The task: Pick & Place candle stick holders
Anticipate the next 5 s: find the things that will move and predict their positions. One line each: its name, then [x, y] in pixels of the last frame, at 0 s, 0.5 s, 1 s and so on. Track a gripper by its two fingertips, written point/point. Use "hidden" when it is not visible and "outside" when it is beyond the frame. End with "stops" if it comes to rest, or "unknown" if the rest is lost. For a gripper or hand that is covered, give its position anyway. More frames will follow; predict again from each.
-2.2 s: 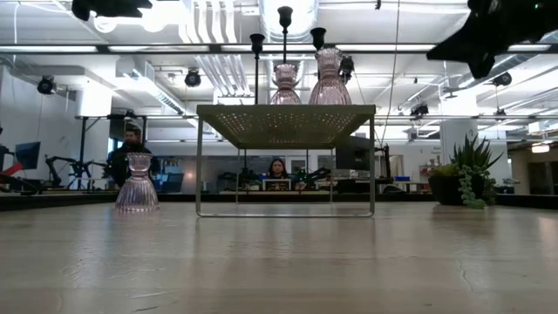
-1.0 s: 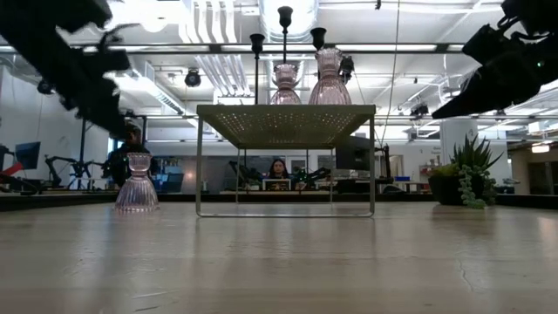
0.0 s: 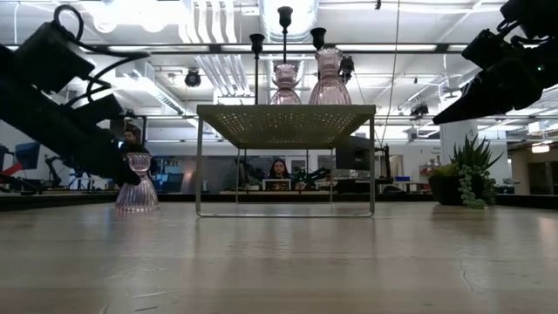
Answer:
pink ribbed glass candle holder: [138, 183] [138, 183] [138, 183] [149, 168] [168, 134] [196, 75] [228, 63] [239, 80] stops
robot's left gripper: [135, 172]/[143, 175] [142, 167]/[151, 168] [143, 166]/[153, 168] [151, 169]/[156, 170] [182, 126]/[186, 125] [208, 65]/[208, 59] [246, 54]/[245, 47] [256, 75]/[257, 70] [259, 82]/[260, 76] stops

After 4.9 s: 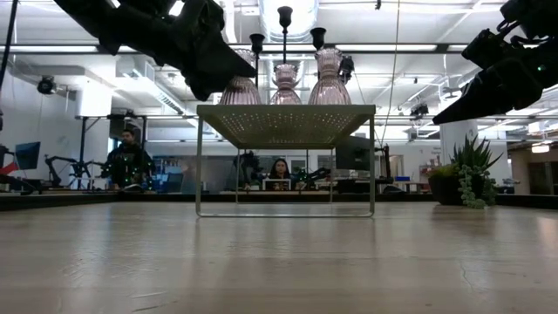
robot's left gripper: [258, 86]/[260, 74] [245, 75]/[246, 58] [206, 39]/[201, 17] [178, 25]/[171, 1] [165, 49]/[155, 31] [142, 78]/[122, 67] [141, 85]/[124, 76] stops
robot's right gripper: [432, 121]/[432, 121] [432, 121]/[432, 121] [432, 121]/[432, 121] [432, 121]/[432, 121] [432, 121]/[432, 121] [432, 121]/[432, 121] [432, 121]/[432, 121] [432, 121]/[432, 121] [432, 121]/[432, 121] [432, 35]/[432, 35] [442, 61]/[442, 61]

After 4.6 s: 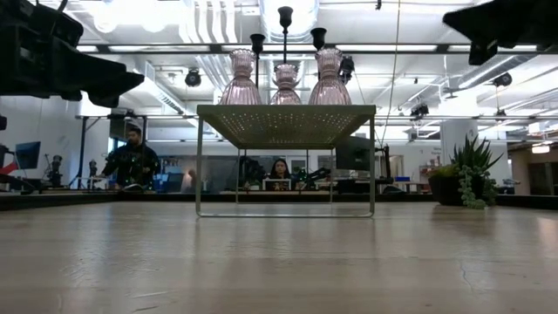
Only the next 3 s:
robot's right gripper: [439, 24]/[439, 24] [442, 66]/[442, 66] [442, 74]/[442, 74] stops

